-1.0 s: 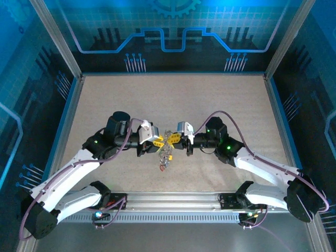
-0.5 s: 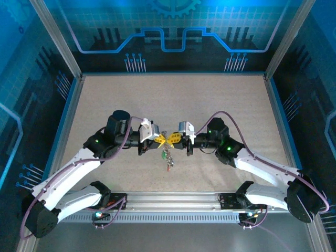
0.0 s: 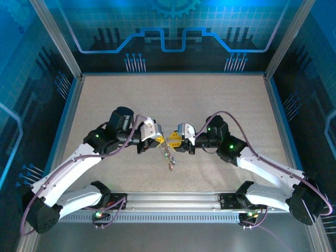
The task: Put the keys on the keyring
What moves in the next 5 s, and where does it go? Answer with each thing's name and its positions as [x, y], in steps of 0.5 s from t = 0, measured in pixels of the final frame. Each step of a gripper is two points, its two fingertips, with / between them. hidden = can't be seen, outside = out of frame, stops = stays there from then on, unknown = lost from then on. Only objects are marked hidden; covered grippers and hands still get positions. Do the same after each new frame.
robot's left gripper: [163, 140]/[164, 140] [163, 142]/[163, 142] [163, 142]/[163, 142] [160, 141]/[160, 146] [162, 143]/[163, 148] [164, 144]/[166, 151] [168, 145]/[169, 151] [169, 147]/[169, 149] [165, 148]/[165, 149] [165, 145]/[165, 146] [163, 142]/[163, 143]
robot's right gripper: [169, 144]/[169, 139] [168, 145]/[168, 139] [166, 144]/[166, 141] [168, 142]/[168, 142] [170, 142]/[170, 142] [169, 143]/[169, 143] [169, 143]/[169, 143] [169, 143]/[169, 143] [170, 144]/[170, 144] [169, 146]/[169, 146] [169, 146]/[170, 142]

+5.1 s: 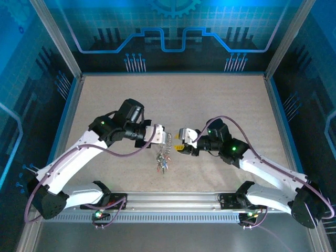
large metal keyring with tagged keys: [164, 149] [163, 140] [170, 135] [185, 139] [191, 140] [186, 138] [182, 135] stops
robot's left gripper: [162, 139]/[162, 140] [156, 124]/[156, 125] [168, 122]/[168, 122] [188, 128]/[188, 128] [186, 123]/[186, 124] [173, 119]/[173, 120] [159, 116]/[158, 120] [142, 102]/[153, 115] [117, 116]/[134, 121] [111, 119]/[129, 120] [109, 117]/[127, 117]
robot's right gripper: [174, 146]/[175, 138] [182, 135]/[190, 120] [209, 118]/[229, 110] [217, 116]/[238, 110] [216, 116]/[236, 111] [214, 118]/[233, 113] [208, 120]/[226, 113] [209, 117]/[228, 111] [213, 119]/[231, 115] [215, 121]/[233, 117] [216, 118]/[234, 115]

